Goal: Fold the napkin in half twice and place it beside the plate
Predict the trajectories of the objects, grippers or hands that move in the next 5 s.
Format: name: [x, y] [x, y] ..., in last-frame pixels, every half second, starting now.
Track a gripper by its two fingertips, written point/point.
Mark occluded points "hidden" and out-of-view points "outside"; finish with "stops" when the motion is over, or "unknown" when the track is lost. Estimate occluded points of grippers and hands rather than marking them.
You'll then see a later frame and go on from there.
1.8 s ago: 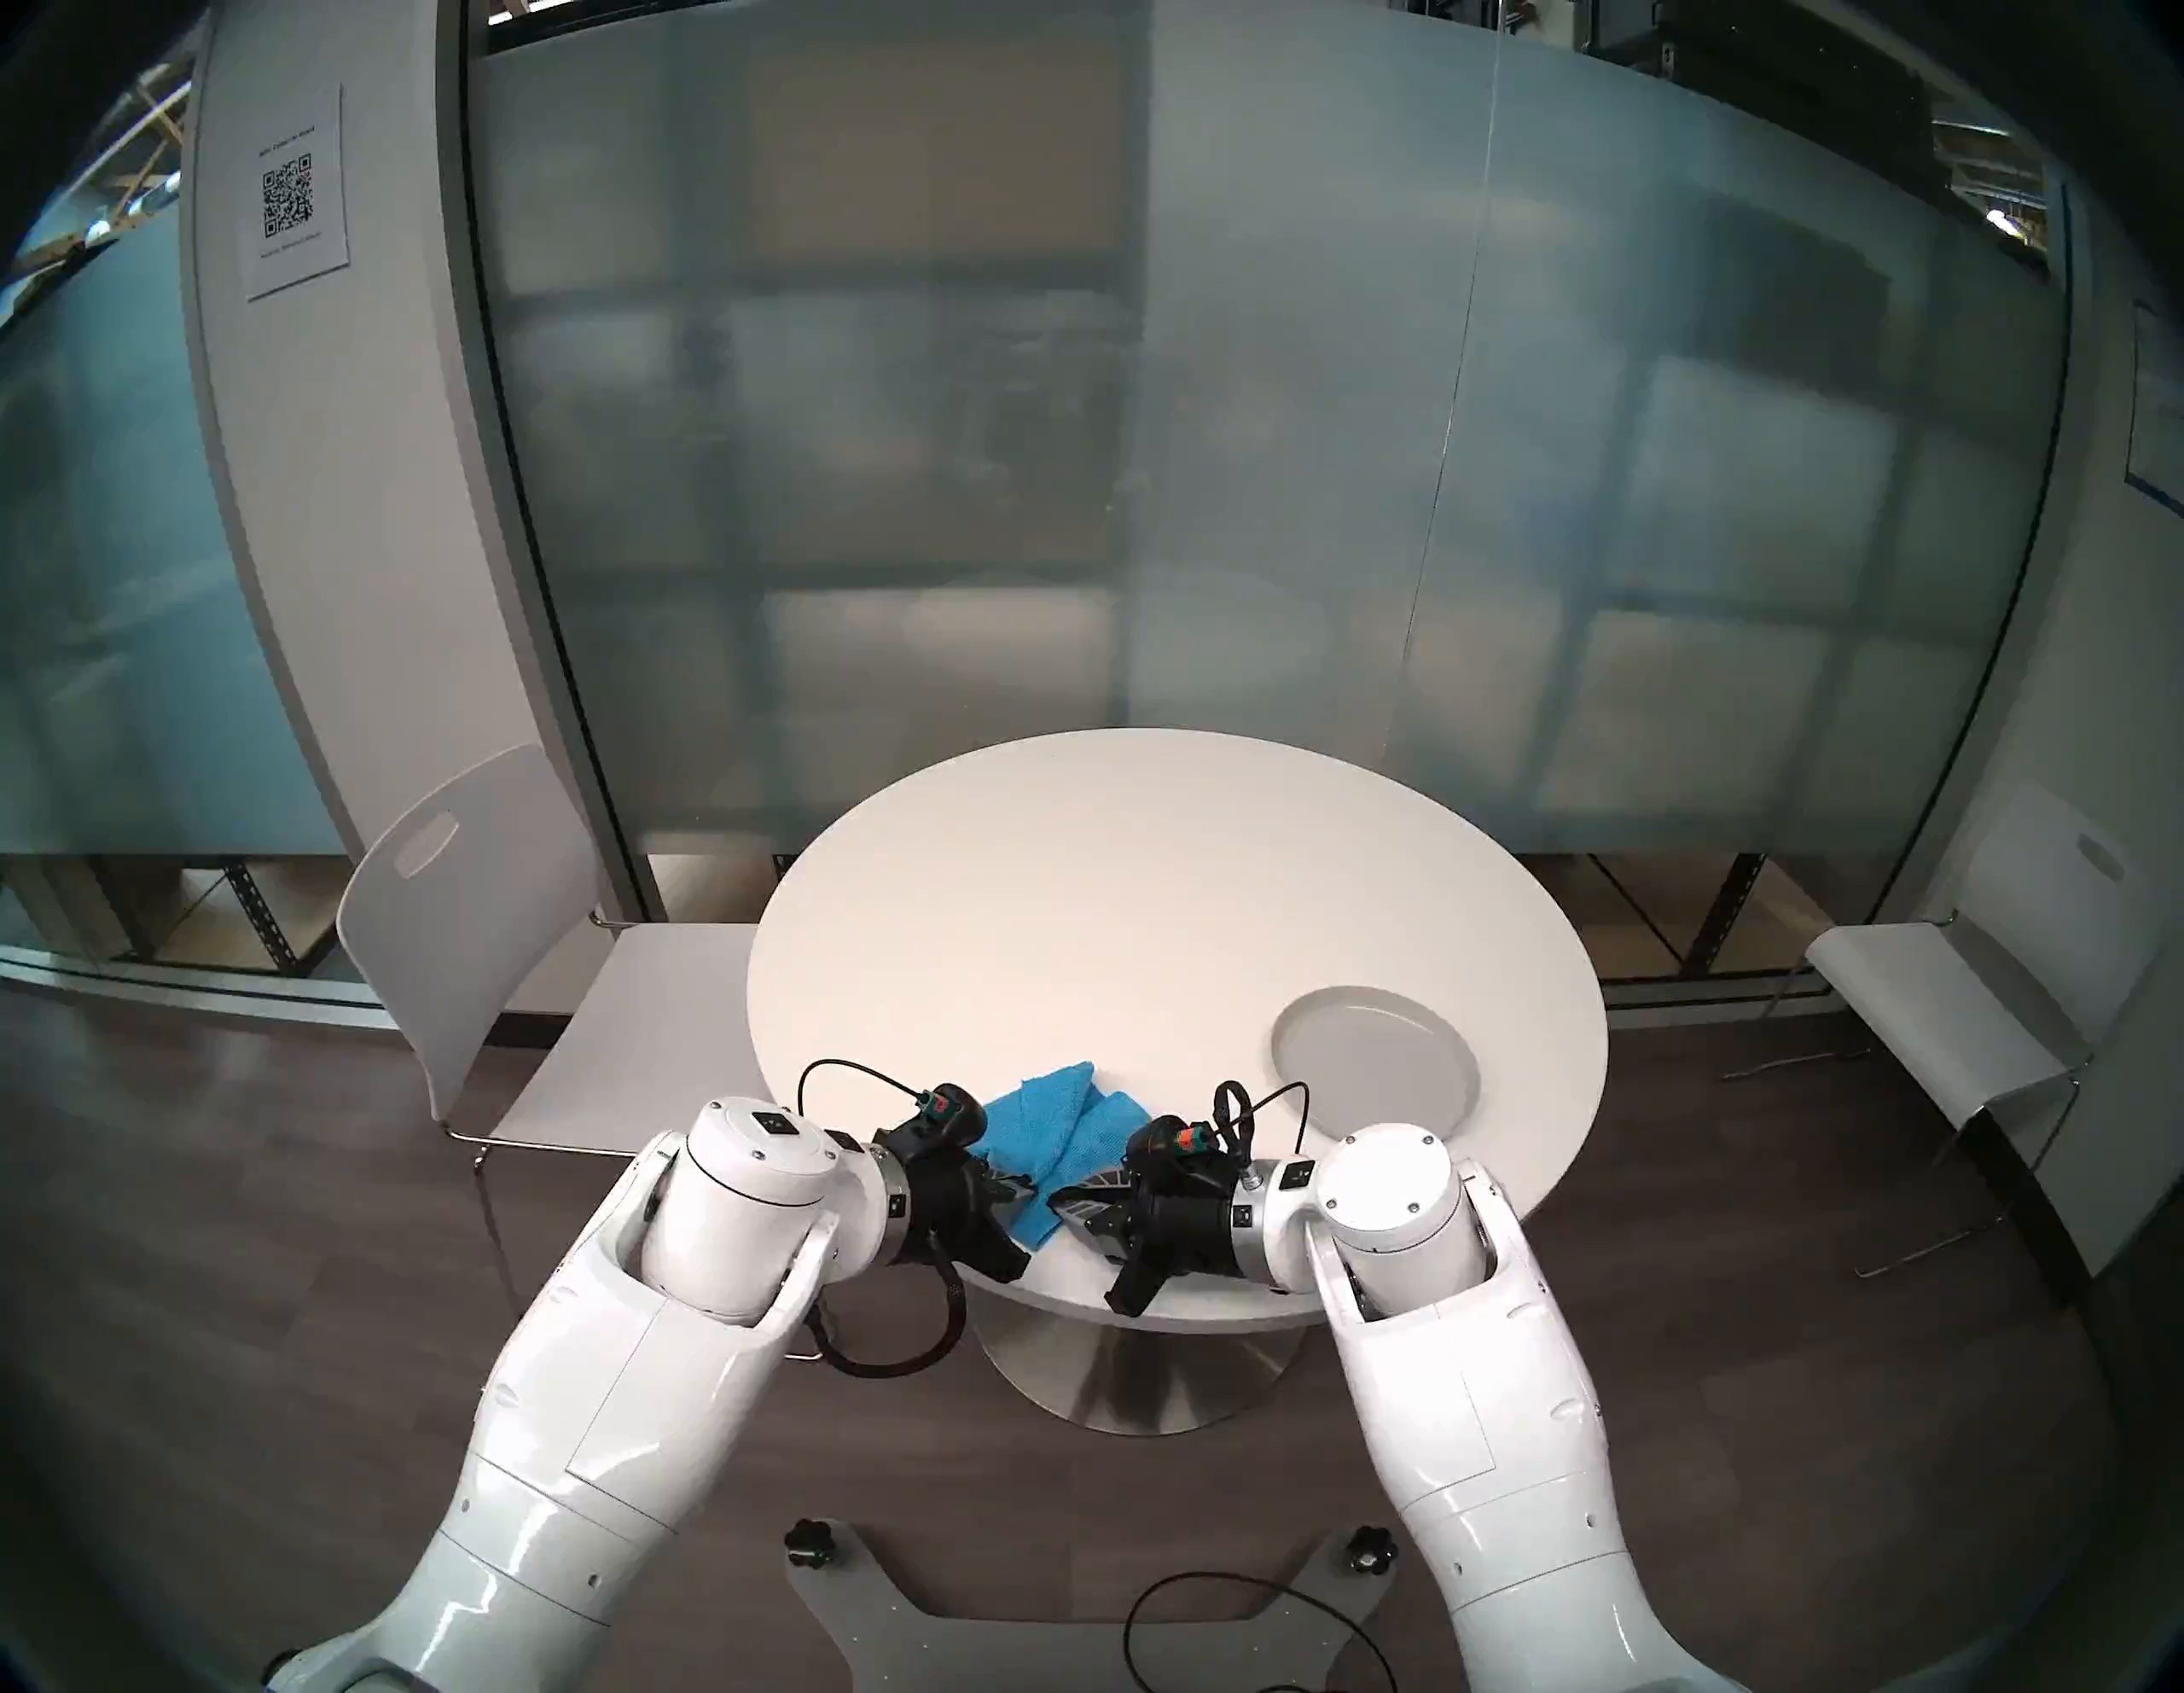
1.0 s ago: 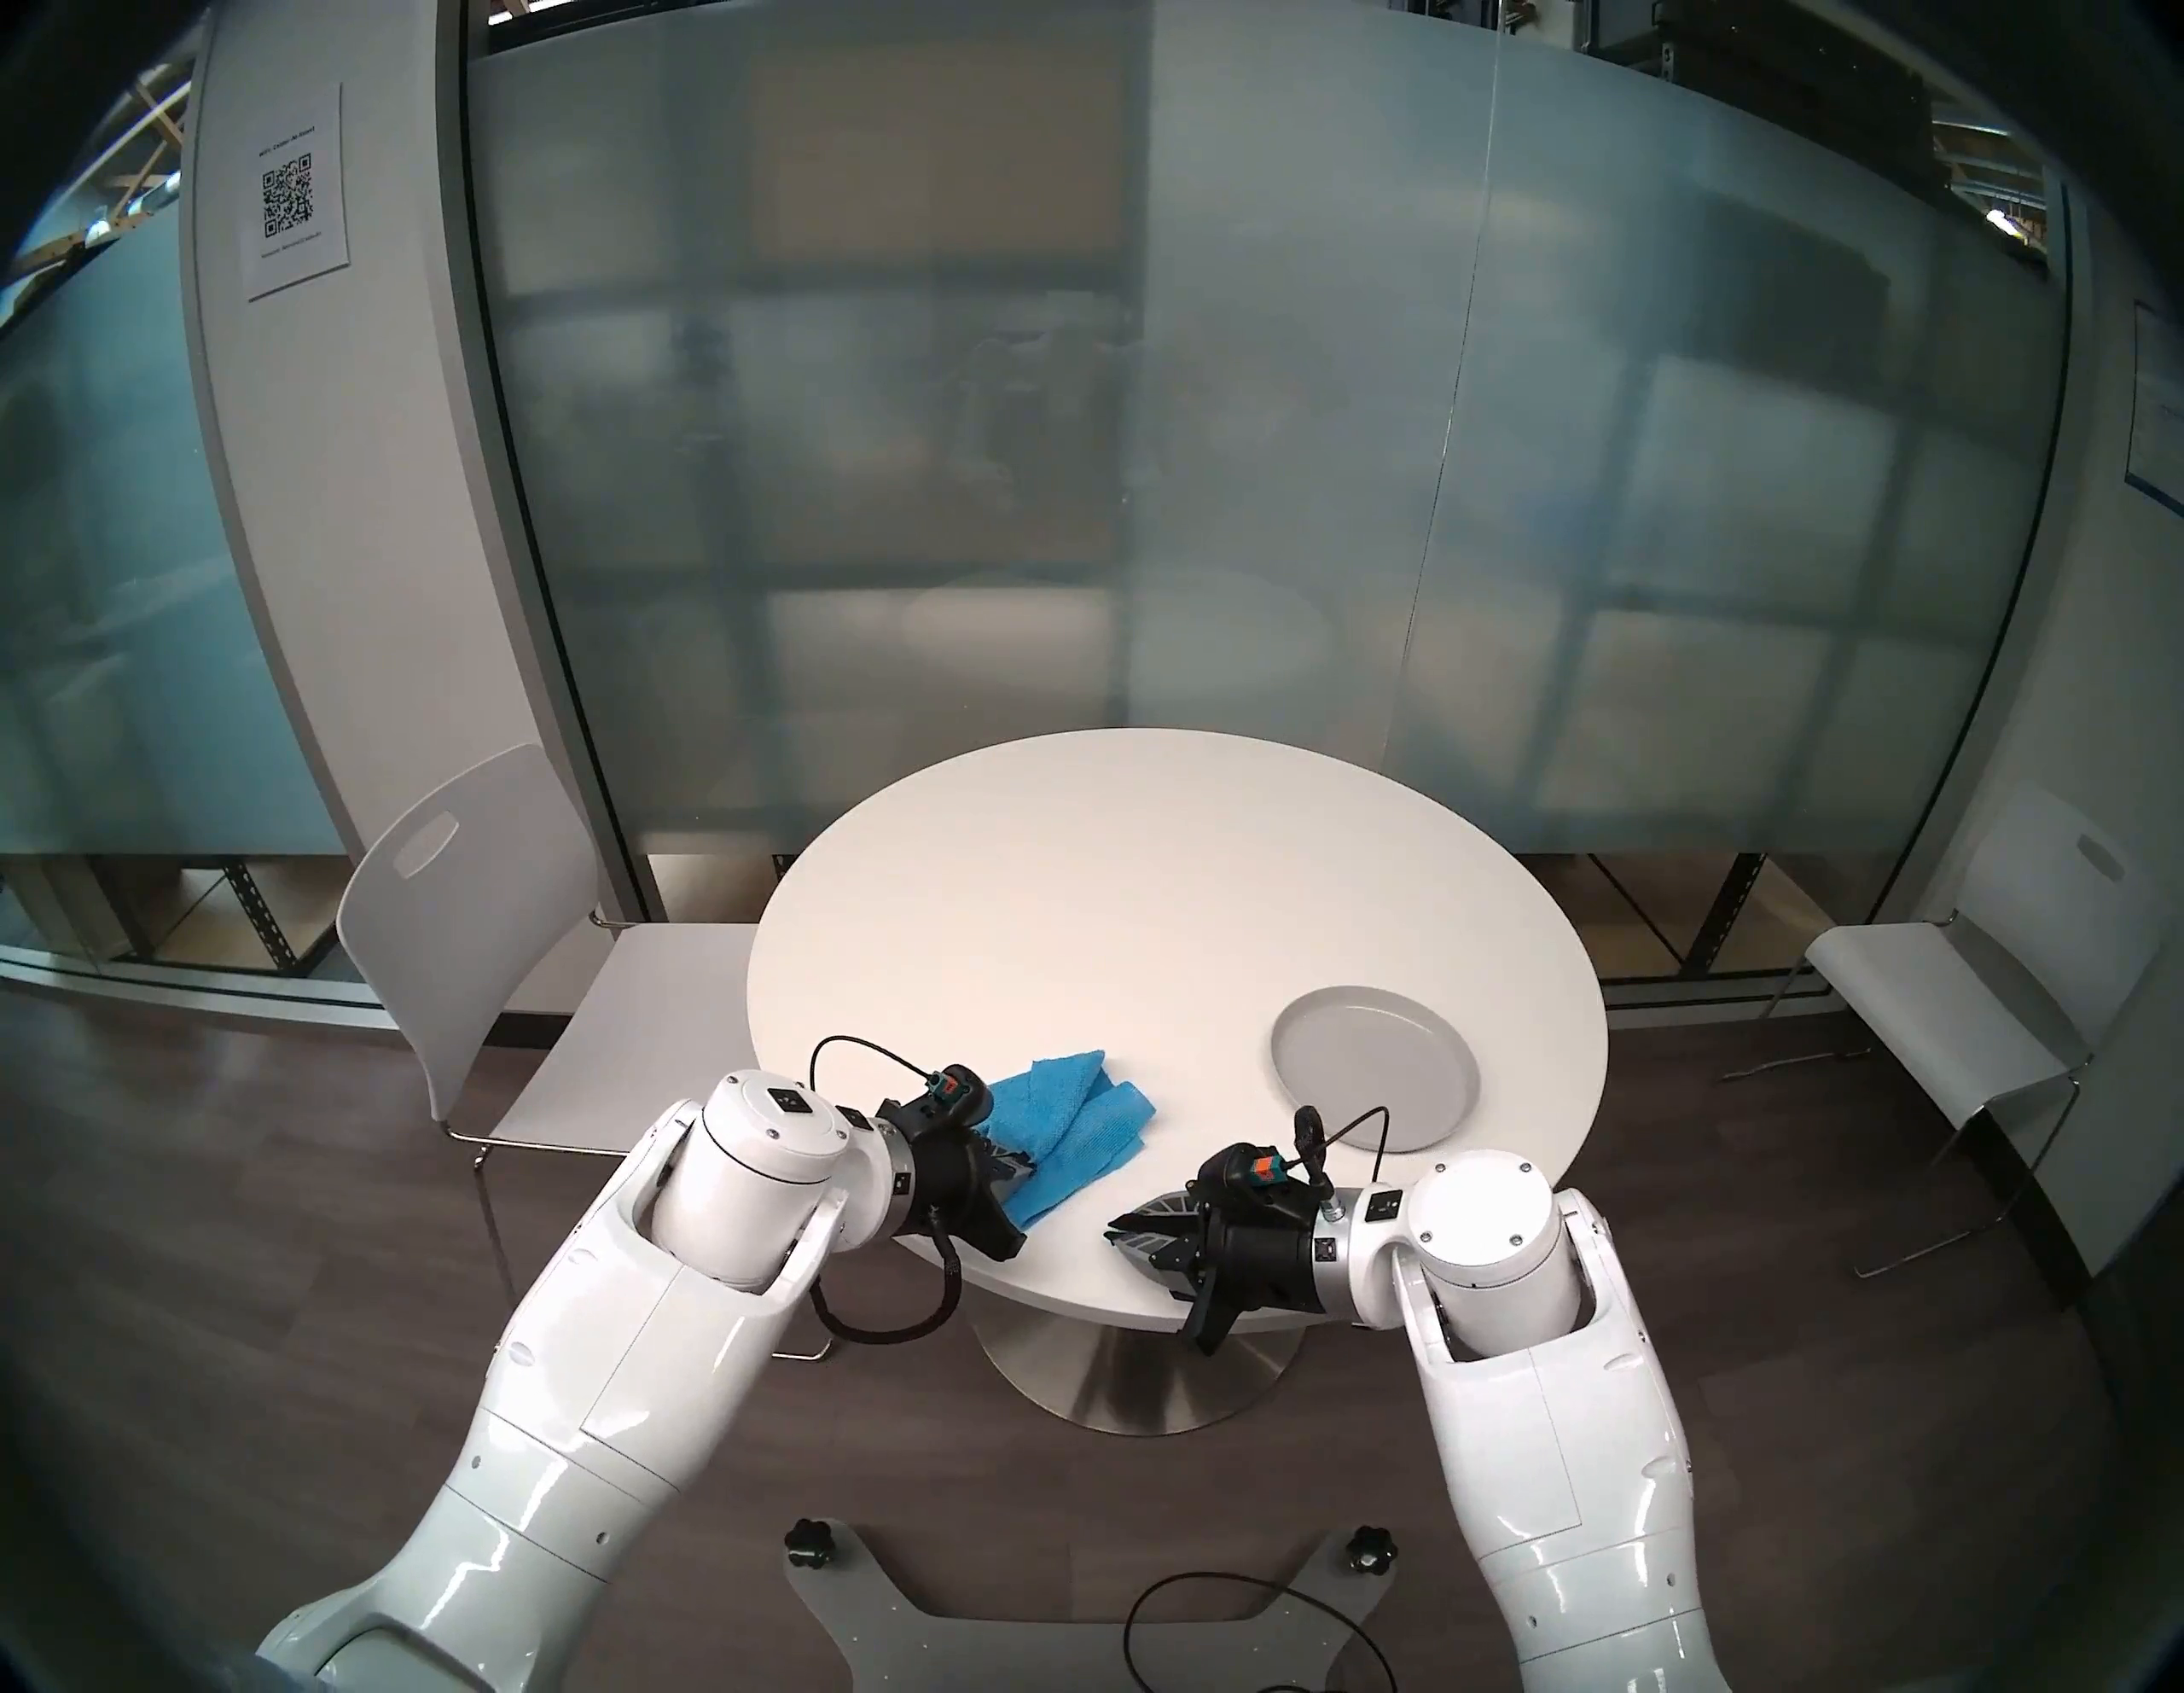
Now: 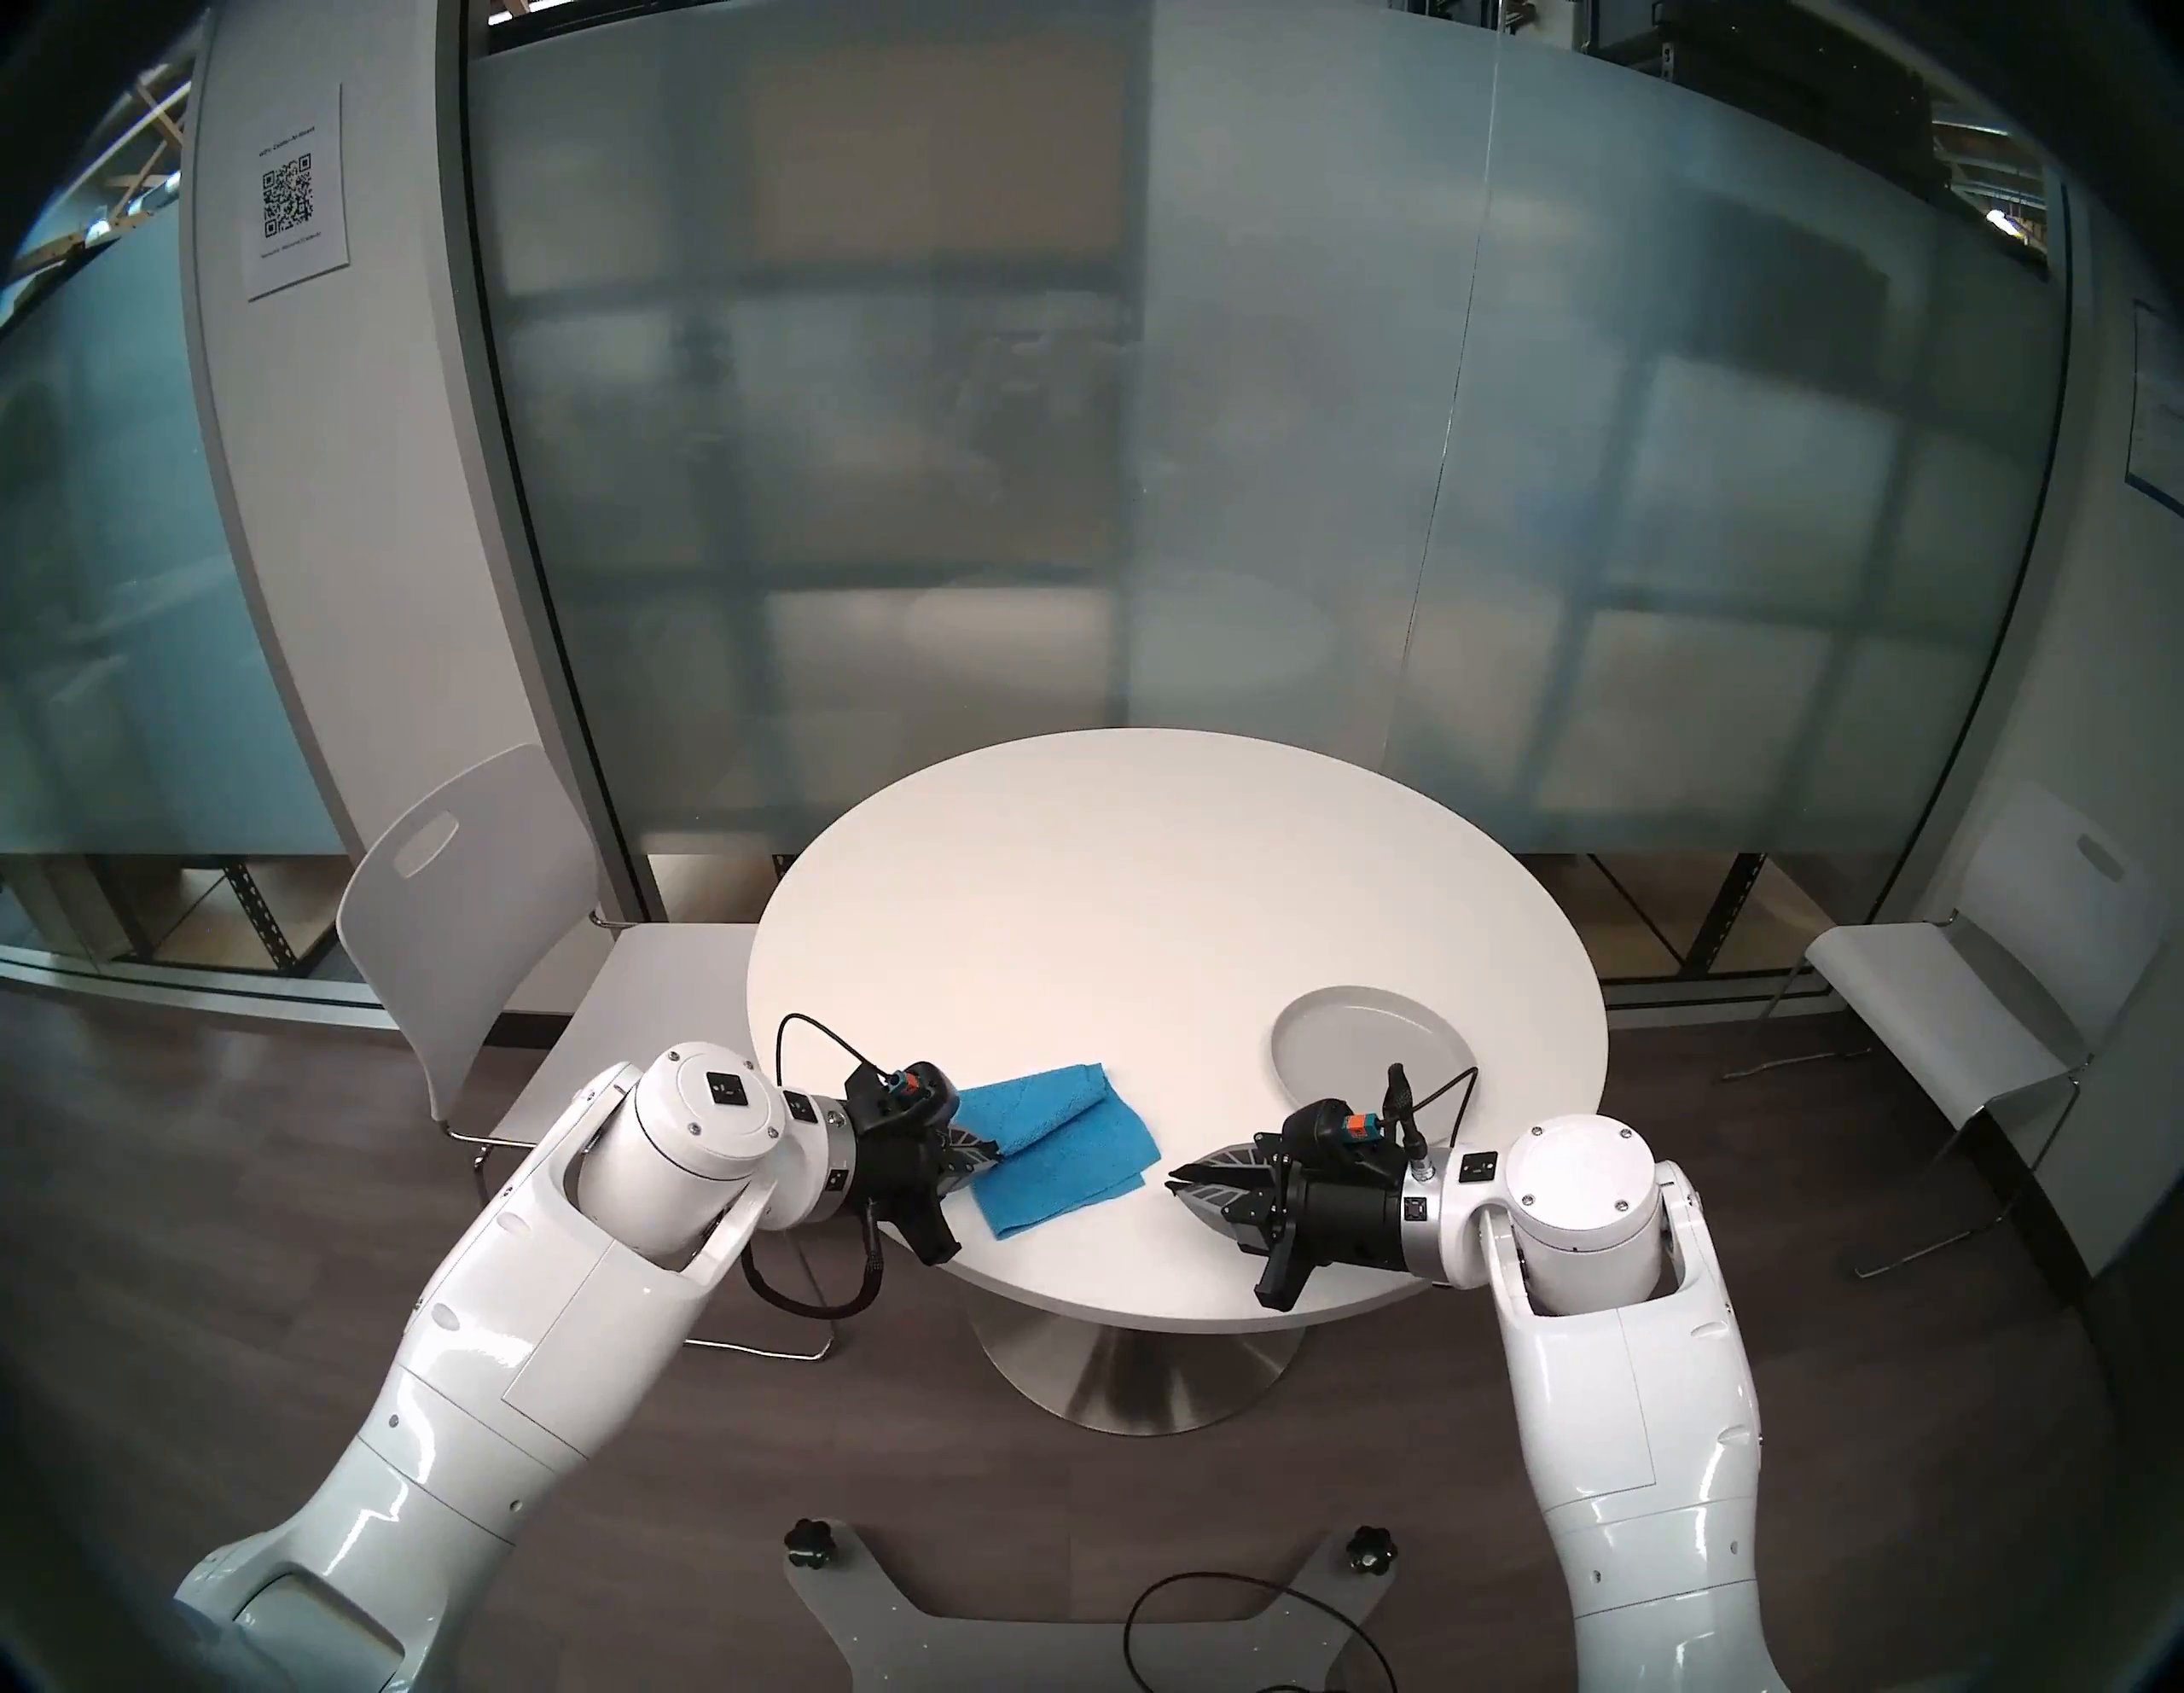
robot's left gripper: [998, 1152]/[999, 1155] [1030, 1136]/[1032, 1139] [1041, 1156]/[1043, 1158] [1056, 1171]/[1059, 1173] [1057, 1179]/[1059, 1182] [1043, 1207]/[1045, 1210] [1032, 1213]/[1035, 1215] [1039, 1198]/[1041, 1201] [999, 1203]/[1001, 1206] [969, 1214]/[971, 1218] [959, 1216]/[960, 1219]
robot's right gripper: [1183, 1167]/[1170, 1193] [1180, 1167]/[1167, 1194] [1180, 1166]/[1166, 1191] [1166, 1162]/[1152, 1187] [1165, 1149]/[1151, 1174] [1162, 1146]/[1148, 1171] [1158, 1146]/[1143, 1172] [1153, 1141]/[1138, 1169] [1160, 1128]/[1144, 1155] [1159, 1121]/[1145, 1149] [1131, 1114]/[1119, 1141]

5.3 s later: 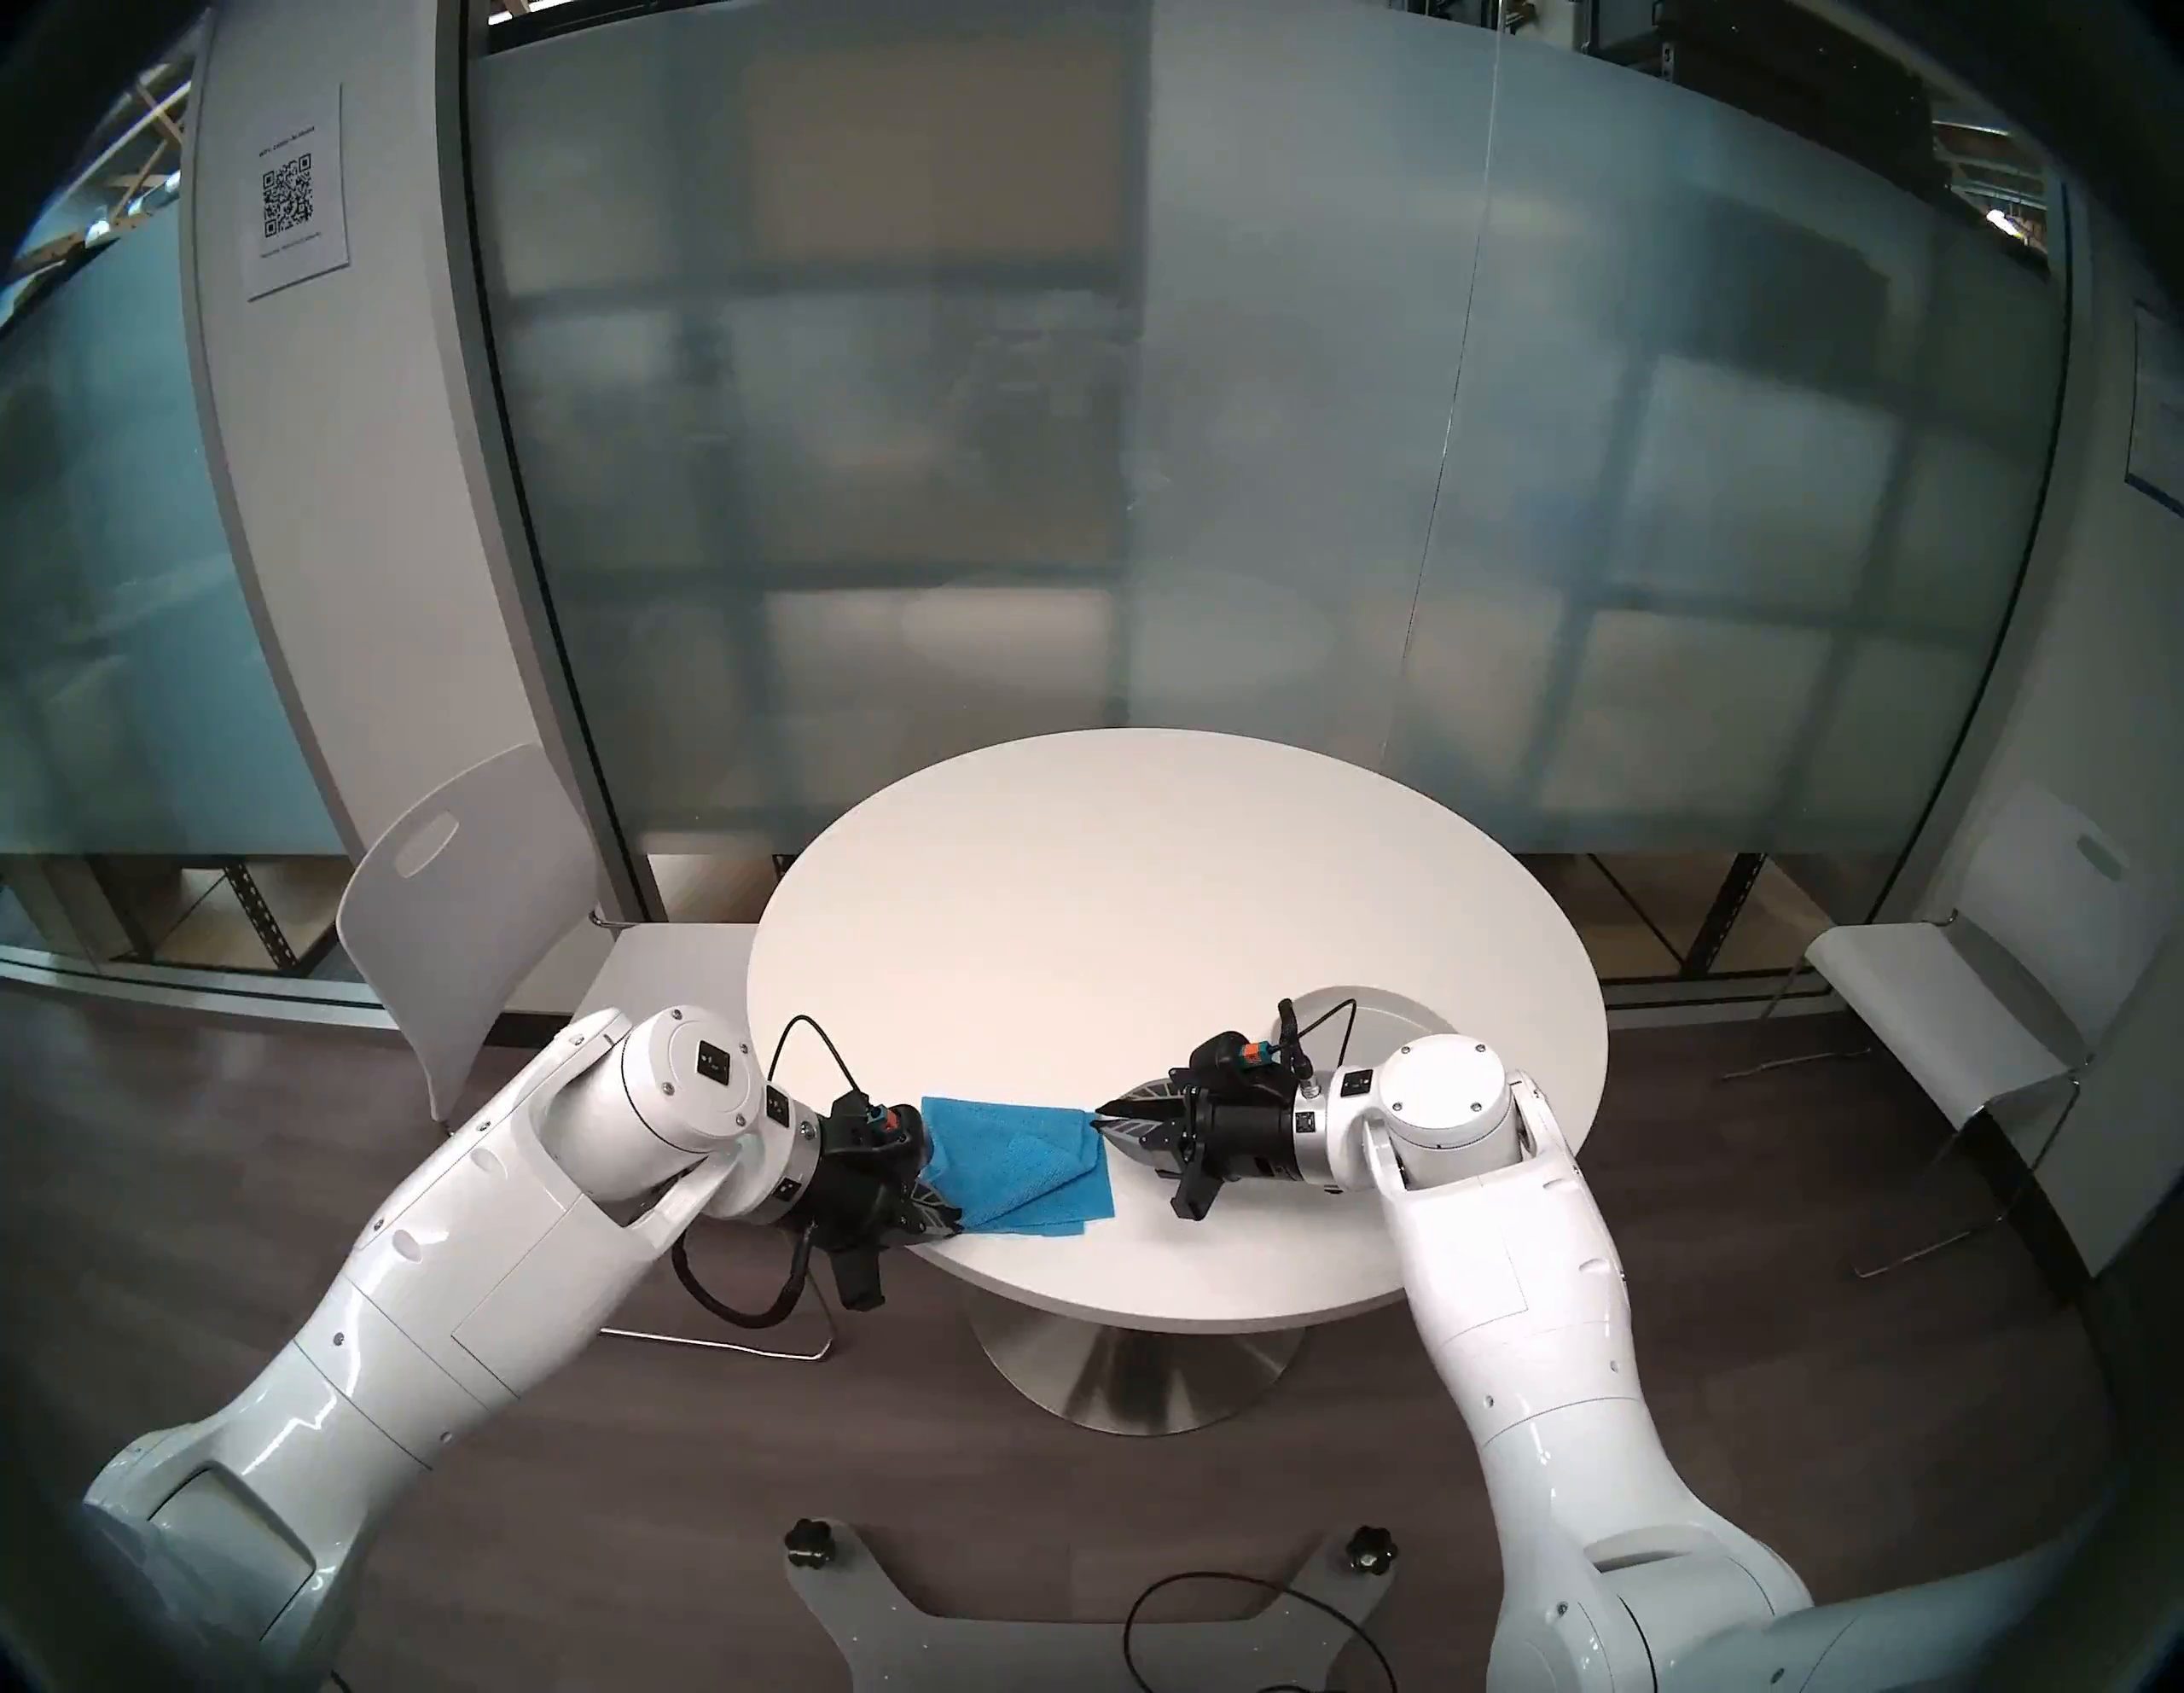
robot's left gripper: [956, 1221]/[956, 1225] [952, 1224]/[953, 1228] [954, 1224]/[954, 1227] [952, 1197]/[952, 1200] [949, 1180]/[949, 1183] [966, 1166]/[966, 1169] [967, 1170]/[968, 1173] [967, 1163]/[967, 1166] [956, 1193]/[957, 1196] [964, 1177]/[966, 1189] [962, 1150]/[970, 1184]
robot's right gripper: [1109, 1104]/[1096, 1131] [1080, 1110]/[1068, 1137] [1070, 1116]/[1059, 1144] [1084, 1127]/[1074, 1155] [1105, 1147]/[1095, 1176] [1114, 1165]/[1103, 1195] [1119, 1161]/[1107, 1189] [1123, 1145]/[1113, 1173] stops

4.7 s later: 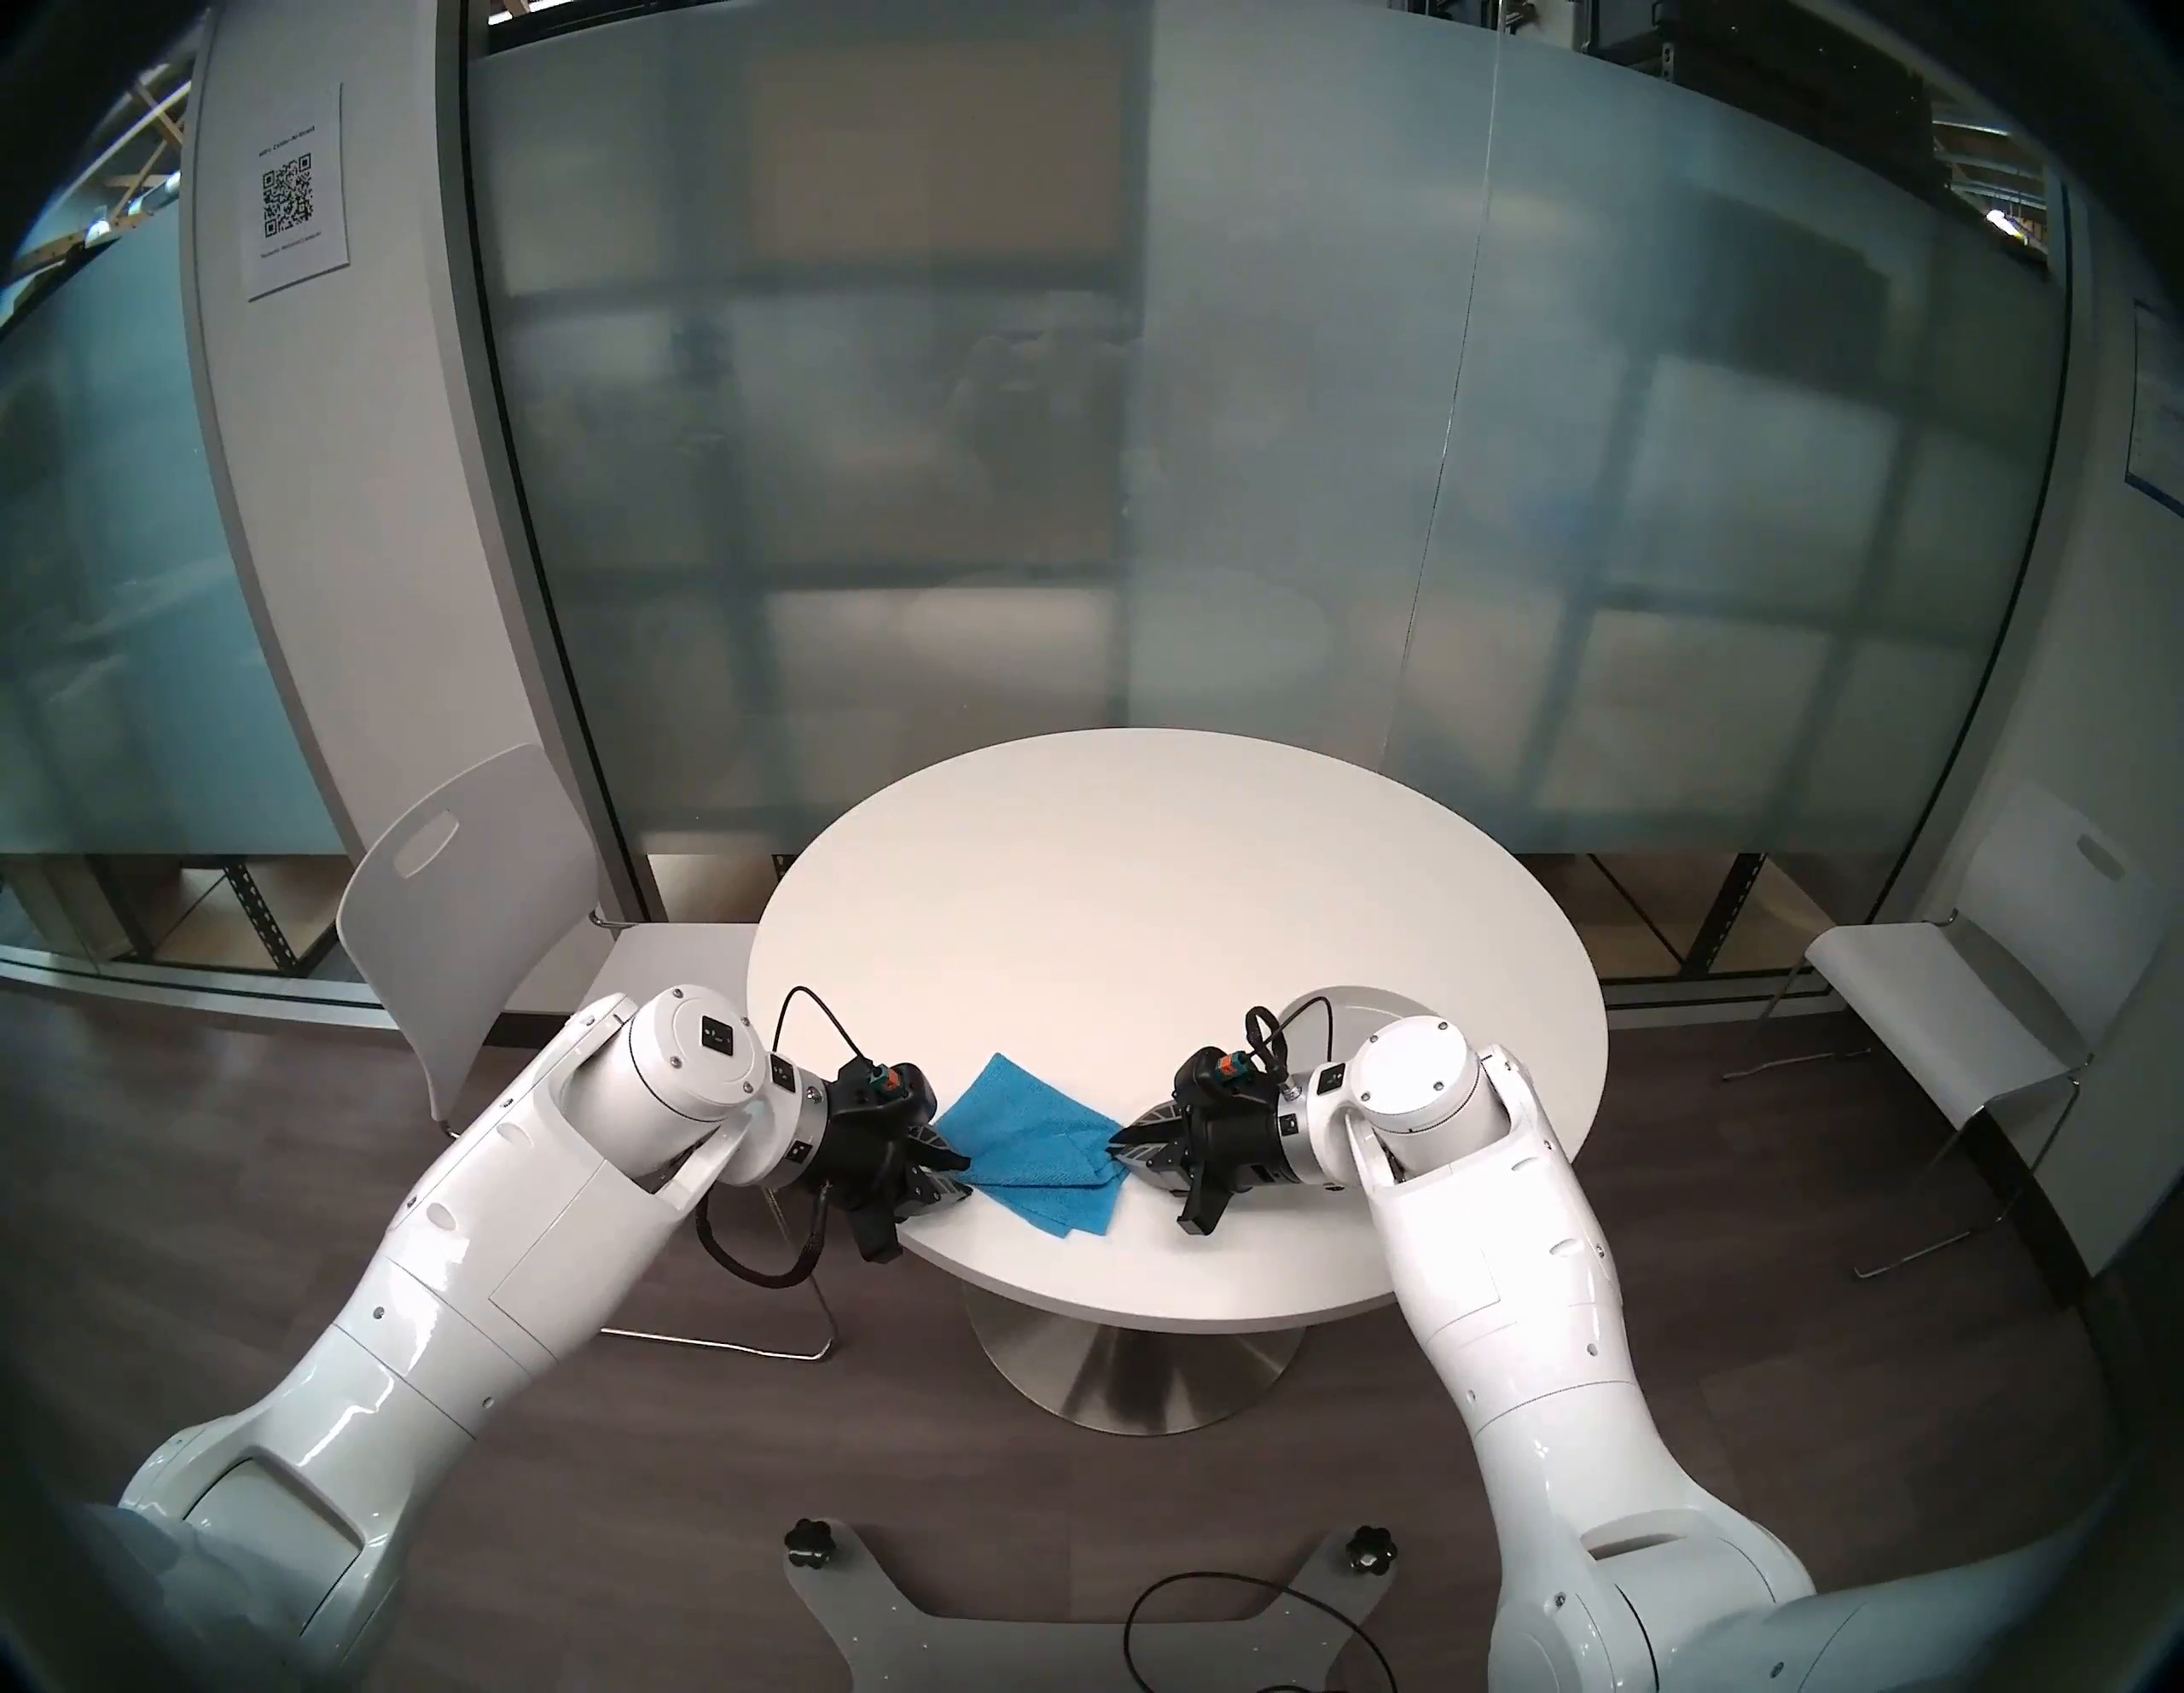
robot's left gripper: [965, 1165]/[970, 1187] [960, 1140]/[970, 1178] [952, 1122]/[969, 1186] [933, 1114]/[951, 1176] [919, 1108]/[939, 1170] [947, 1074]/[969, 1133] [943, 1074]/[959, 1113] [902, 1092]/[917, 1128] [898, 1062]/[914, 1096] [980, 1055]/[991, 1076] [1005, 1075]/[1006, 1077]

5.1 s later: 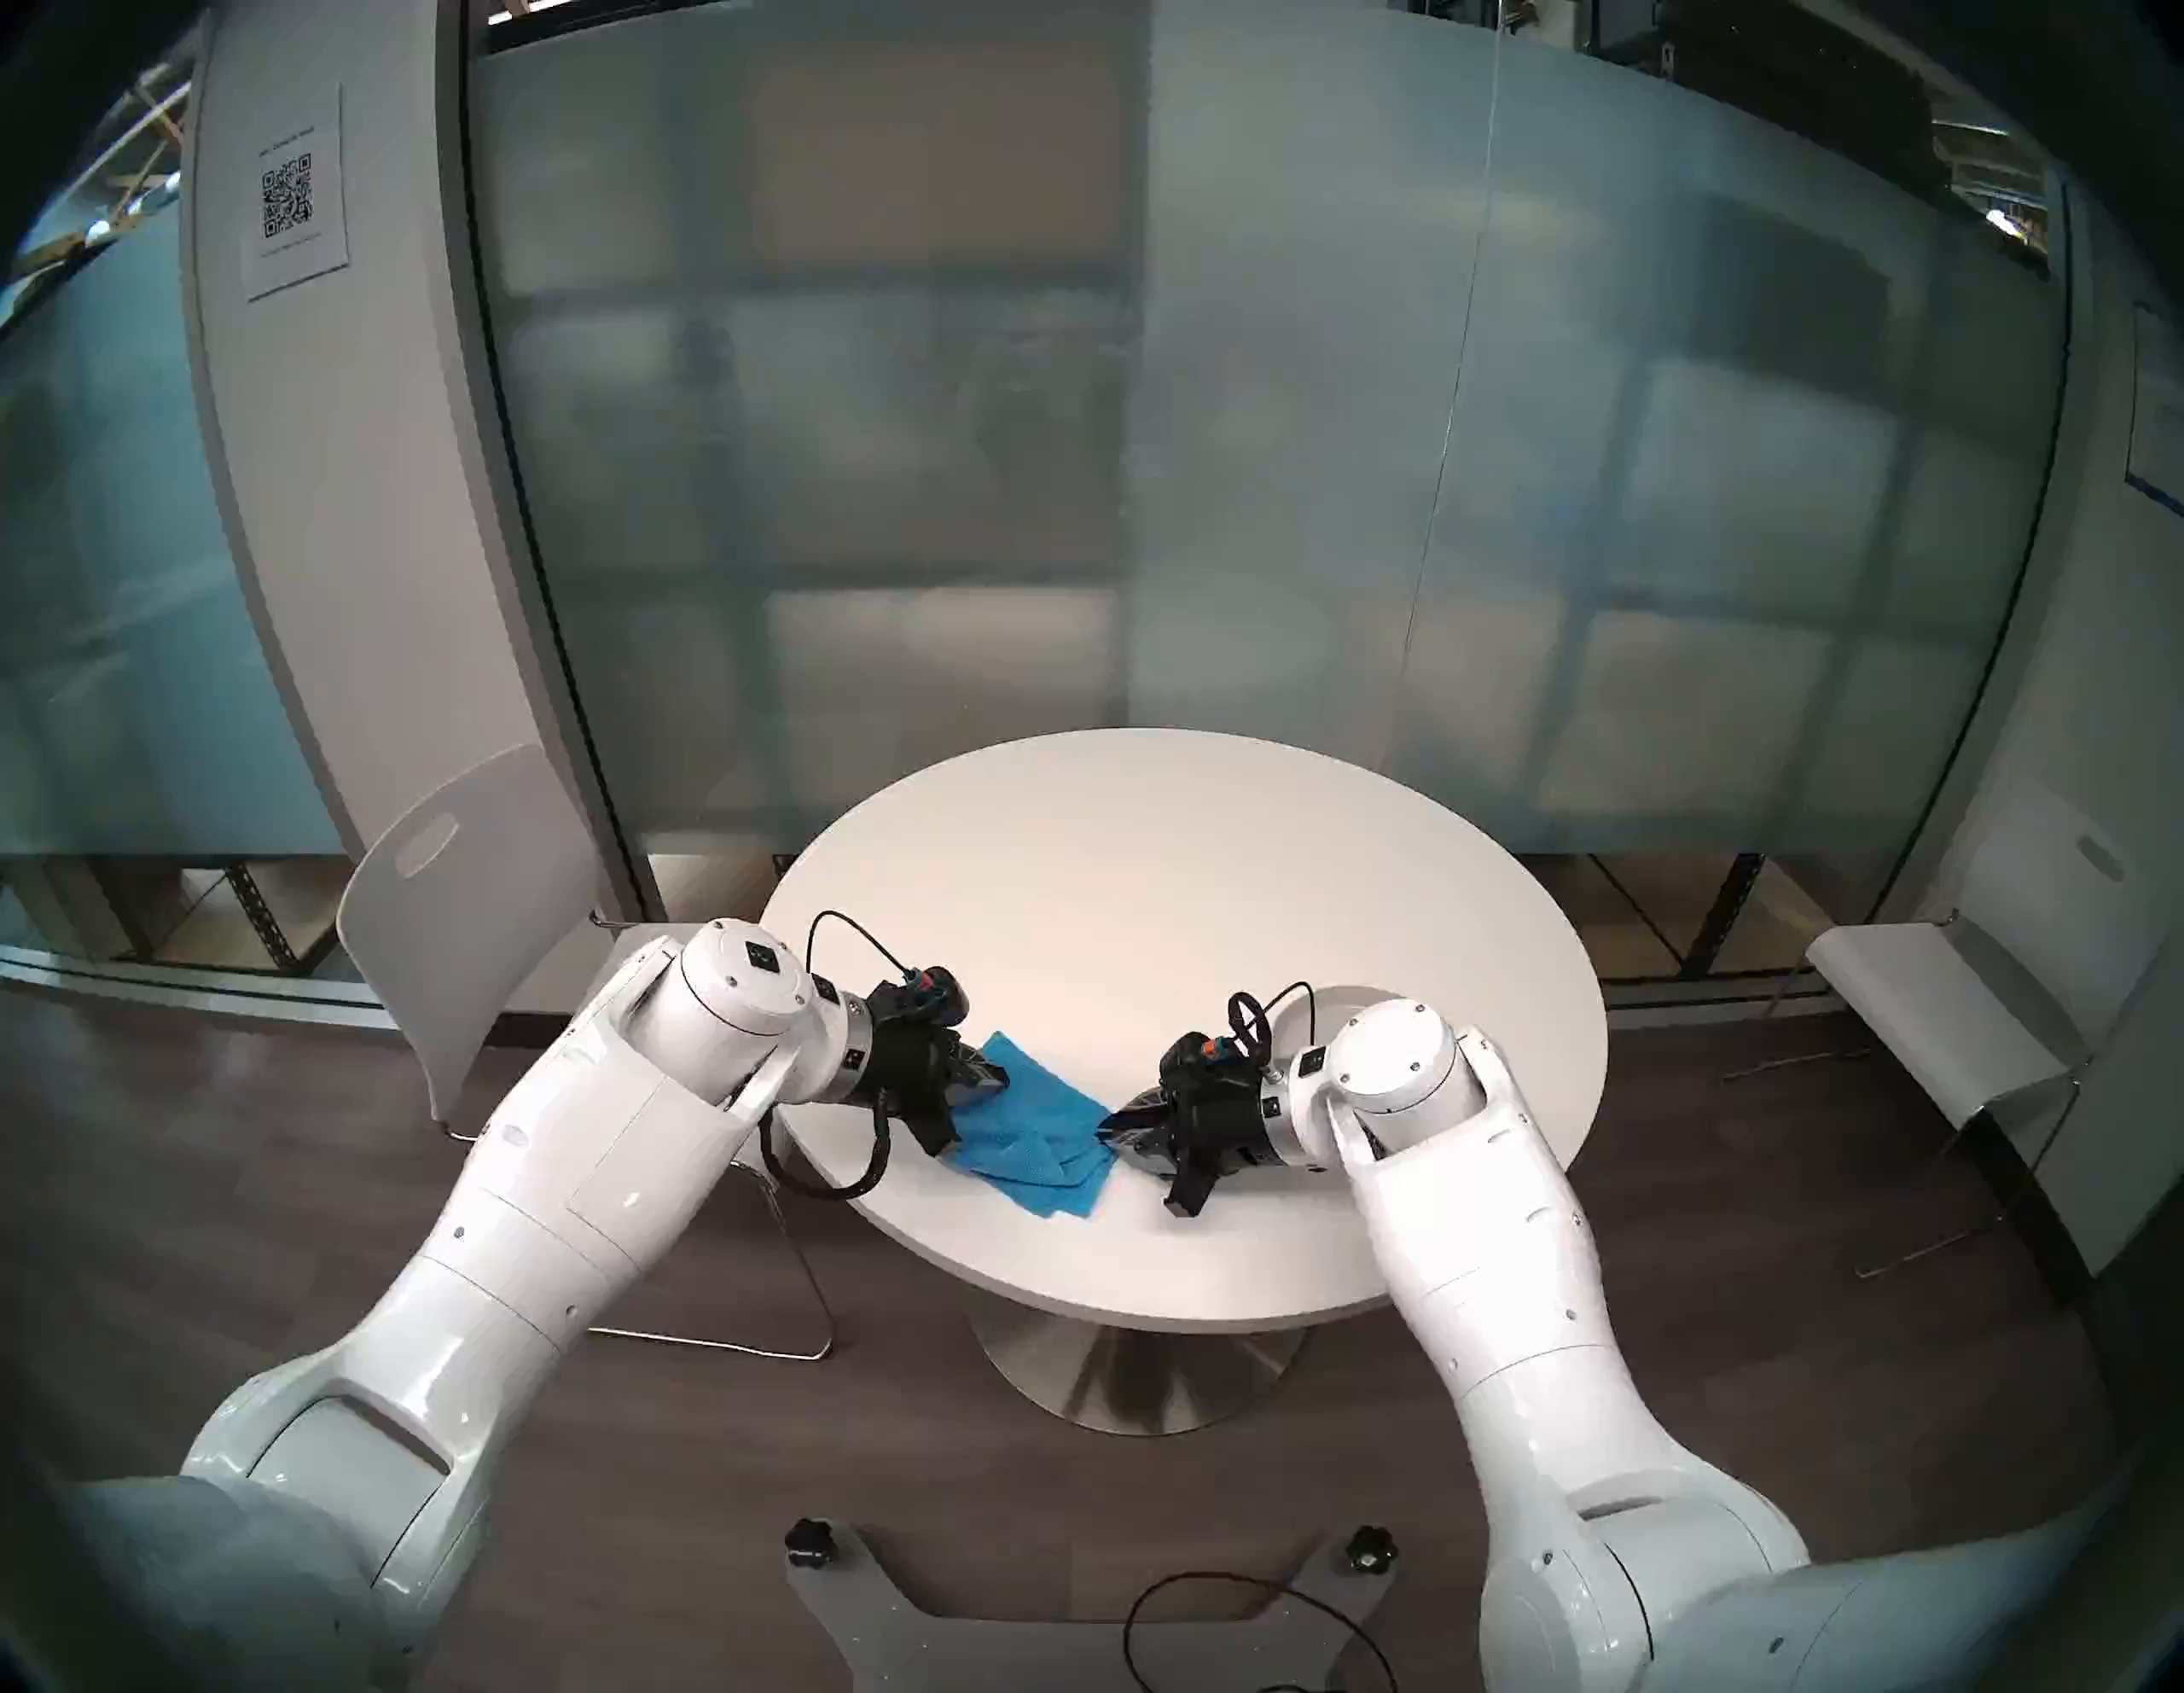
blue cloth napkin: [1017, 1130] [1022, 1131] [1027, 1132] [1037, 1133] [1051, 1141] [1063, 1154] stops
robot's left gripper: [1004, 1076]/[1005, 1079] [1000, 1074]/[1001, 1076] [1009, 1088]/[1011, 1091] [1020, 1092]/[1022, 1094] [1030, 1098]/[1032, 1101] [1045, 1112]/[1046, 1115] [1047, 1106]/[1048, 1109] [1051, 1107]/[1052, 1109] [1052, 1108]/[1054, 1110] [1051, 1106]/[1052, 1108] [1033, 1104]/[1035, 1106]
robot's right gripper: [1112, 1122]/[1102, 1147] [1111, 1121]/[1101, 1147] [1111, 1124]/[1101, 1151] [1137, 1140]/[1128, 1167] [1166, 1153]/[1156, 1181] [1104, 1152]/[1095, 1180] [1062, 1161]/[1052, 1188] [1049, 1164]/[1041, 1192] [1050, 1205]/[1042, 1235] [1084, 1150]/[1075, 1180] [1147, 1125]/[1136, 1154]

